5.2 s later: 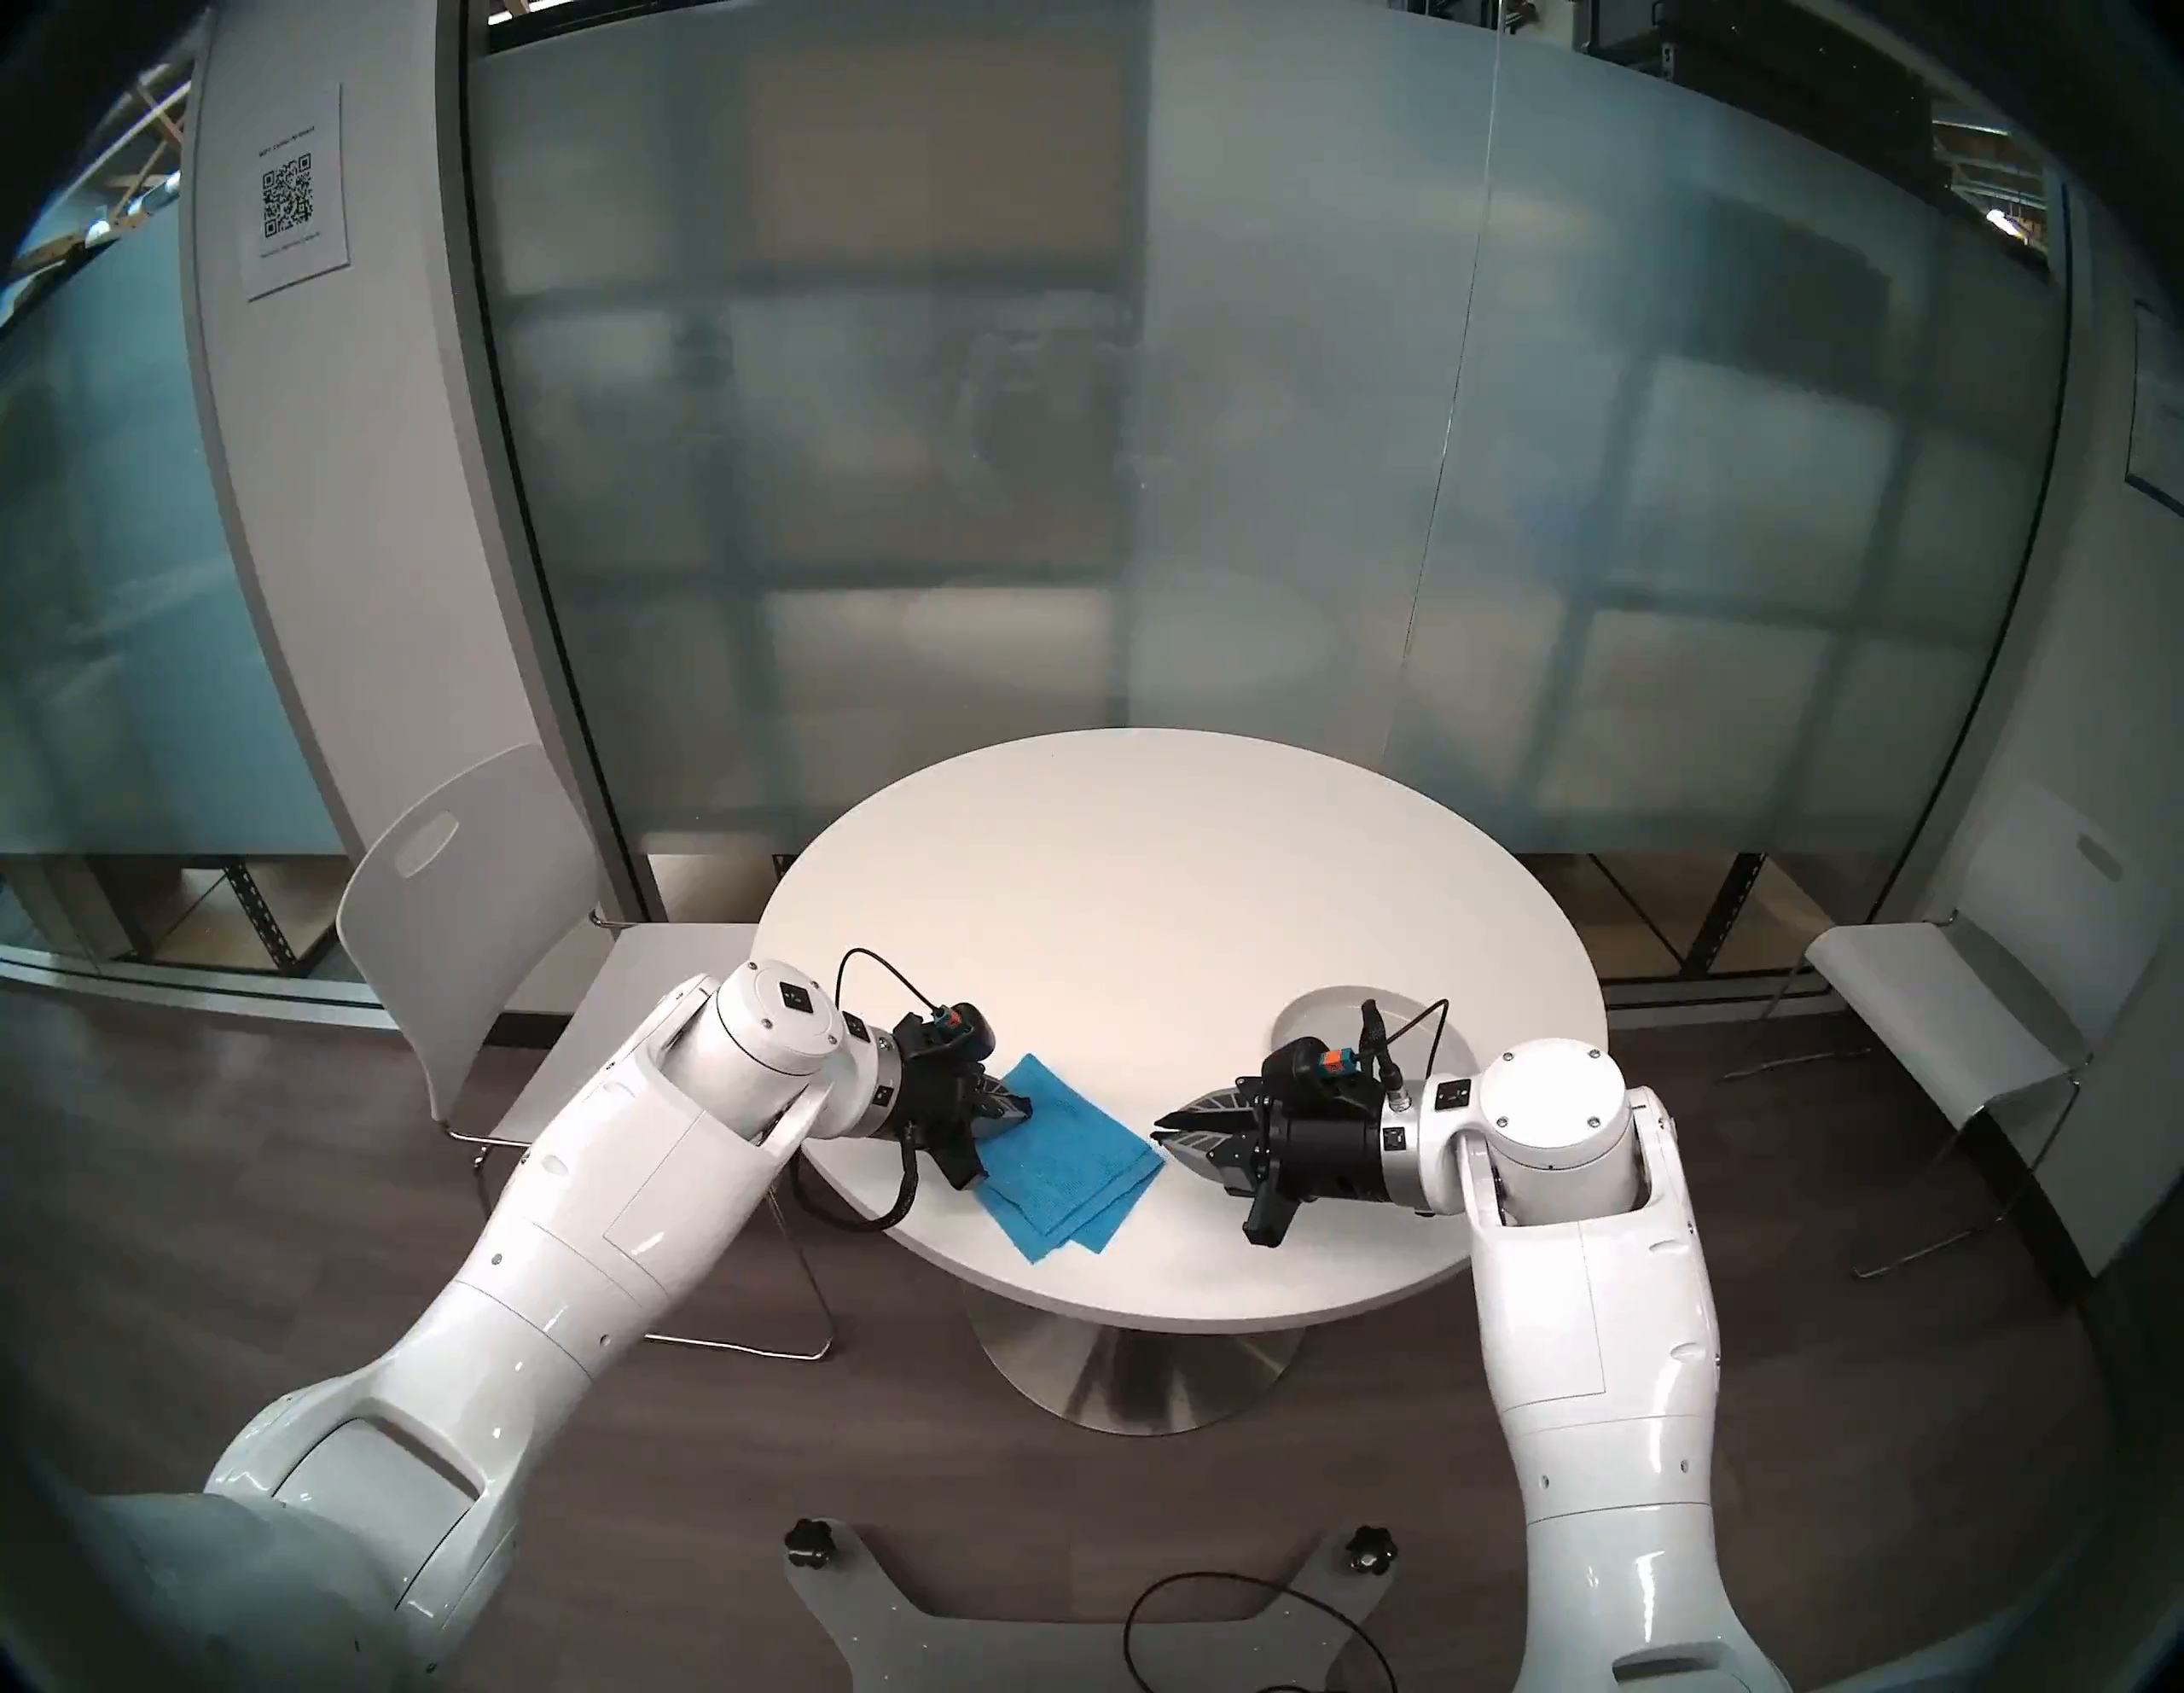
robot's left gripper: [1025, 1108]/[1027, 1110] [1008, 1112]/[1010, 1115] [1001, 1103]/[1002, 1105] [1001, 1099]/[1002, 1101] [1007, 1099]/[1008, 1101] [1012, 1100]/[1013, 1103] [996, 1080]/[998, 1083] [971, 981]/[974, 983] [946, 927]/[949, 928] [918, 917]/[921, 918] [918, 941]/[921, 941]
robot's right gripper: [1172, 1113]/[1160, 1141] [1217, 1083]/[1204, 1109] [1224, 1084]/[1210, 1108] [1200, 1084]/[1186, 1108] [1142, 1091]/[1129, 1115] [1112, 1113]/[1099, 1137] [1114, 1101]/[1101, 1125] [1204, 1060]/[1190, 1082] [1300, 1051]/[1284, 1072] [1349, 1057]/[1332, 1075] [1350, 1063]/[1334, 1081]

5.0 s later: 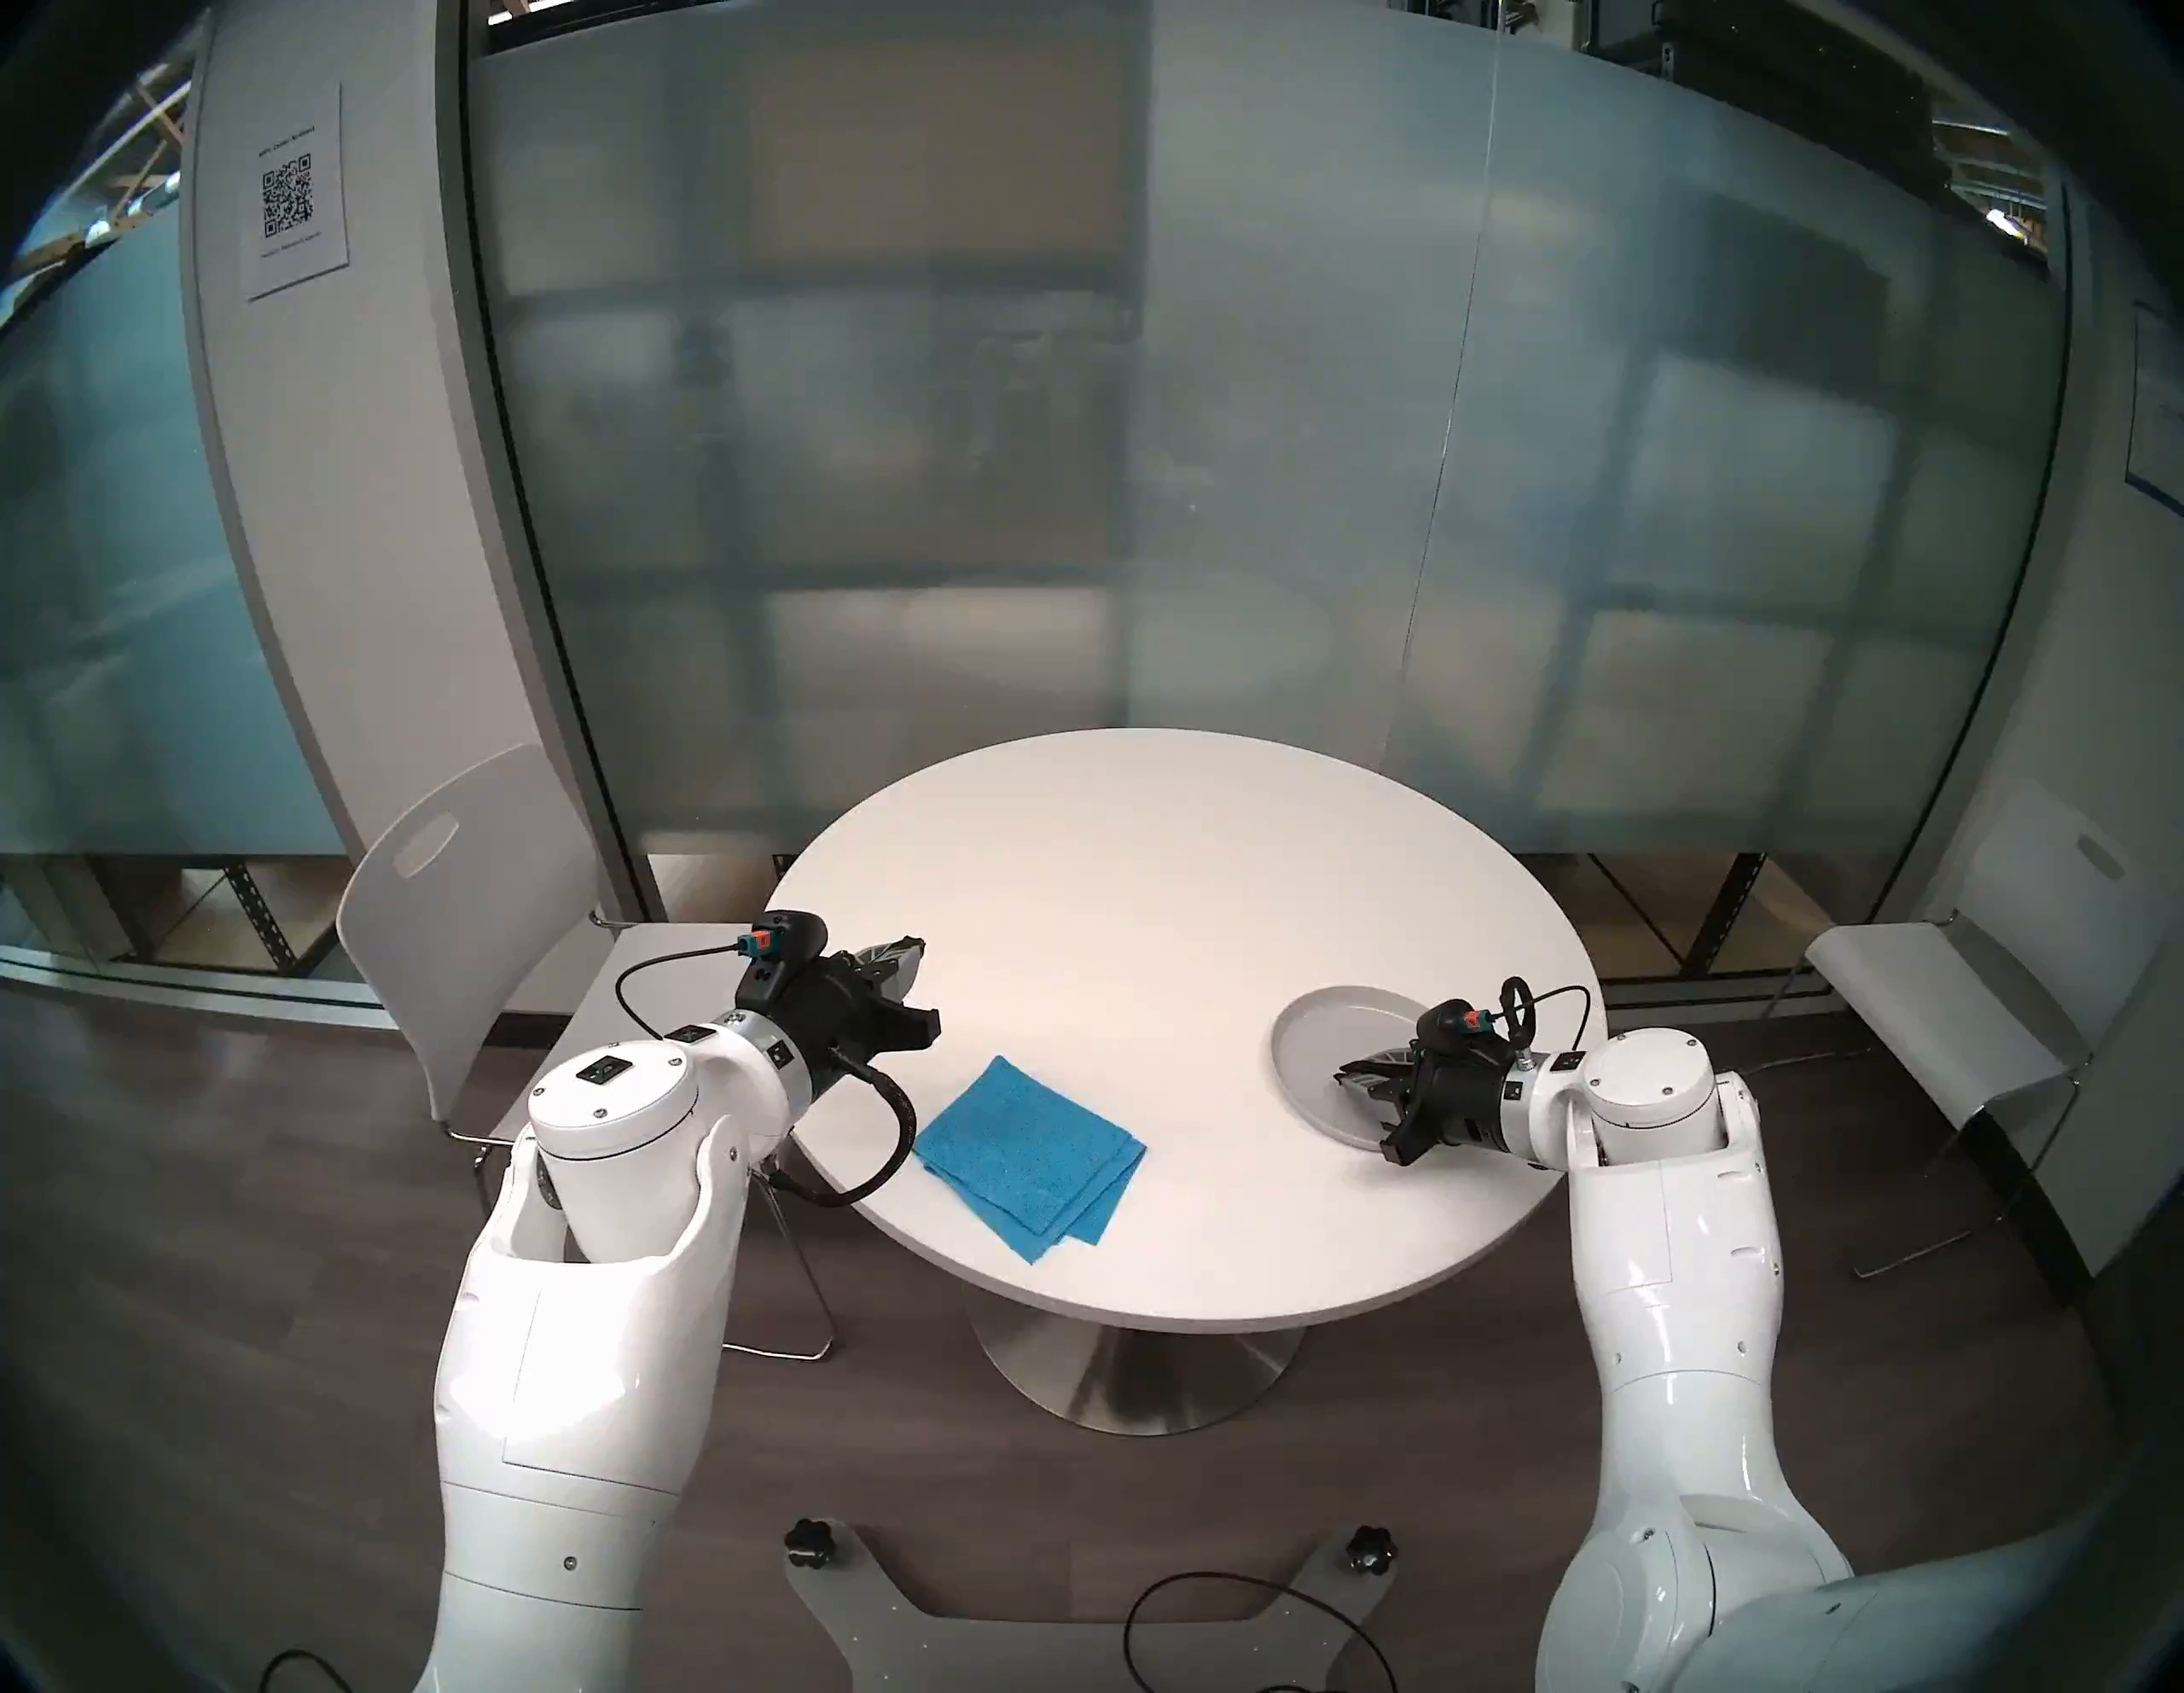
robot's right gripper: [1350, 1063]/[1334, 1081] [1335, 1044]/[1319, 1062] [1329, 1056]/[1315, 1074] [1315, 1080]/[1303, 1099] [1308, 1113]/[1296, 1132] [1293, 1119]/[1281, 1140] [1284, 1119]/[1273, 1140] [1301, 1095]/[1289, 1116] [1301, 1094]/[1285, 1122] [1301, 1103]/[1269, 1160] [1297, 1119]/[1266, 1175]

